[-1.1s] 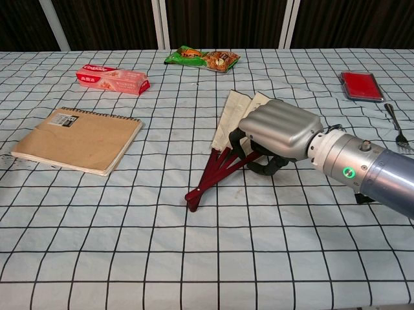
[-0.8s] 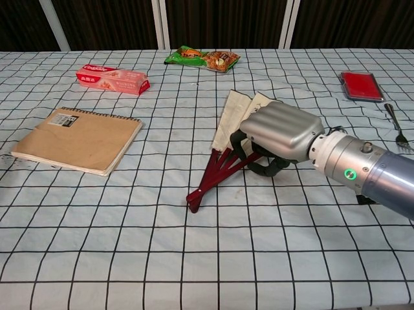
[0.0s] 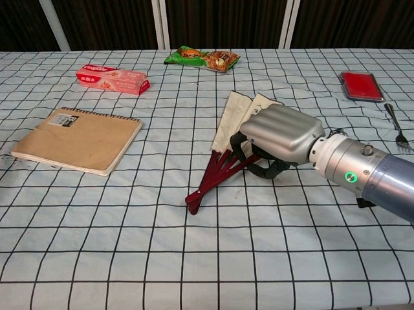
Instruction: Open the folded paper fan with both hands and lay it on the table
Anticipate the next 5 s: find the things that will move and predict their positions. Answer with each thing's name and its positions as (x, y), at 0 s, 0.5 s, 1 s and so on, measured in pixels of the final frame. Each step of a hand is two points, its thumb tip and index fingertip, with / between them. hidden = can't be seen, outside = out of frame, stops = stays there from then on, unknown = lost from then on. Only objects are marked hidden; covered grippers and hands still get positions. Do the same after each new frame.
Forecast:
paper folding fan with dark red ribs: (240, 139) (222, 136) (194, 107) (185, 79) (188, 57) (184, 43) (170, 38) (164, 40) (161, 36) (178, 27) (205, 29)
right robot hand: (248, 167)/(244, 161) (228, 149)/(223, 144) (202, 100)/(198, 97) (188, 51)/(184, 46) (183, 19)/(178, 12) outside outside outside outside outside outside
left robot hand: outside outside outside outside outside (45, 73)/(41, 28) (105, 80)/(110, 38) (141, 97)/(143, 60) (136, 91)/(131, 62) (110, 63)/(104, 35) (101, 44)/(93, 17)

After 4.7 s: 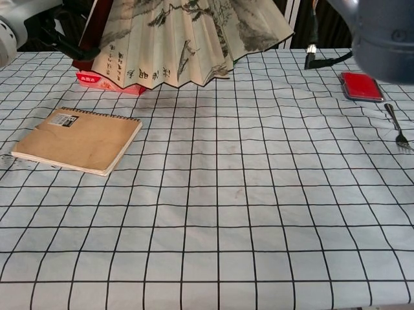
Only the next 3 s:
paper folding fan with dark red ribs: (186, 23) (214, 32) (239, 40) (256, 49) (236, 83) (219, 115) (215, 137)
right robot hand: outside outside outside outside outside (365, 100)/(382, 94) (367, 116)/(375, 99)
left robot hand: (99, 51)/(94, 21) (102, 41)/(93, 15) (108, 33)/(96, 10) (116, 49)/(108, 23) (101, 75)/(100, 56) (84, 106)/(91, 86) (63, 149)/(82, 102)

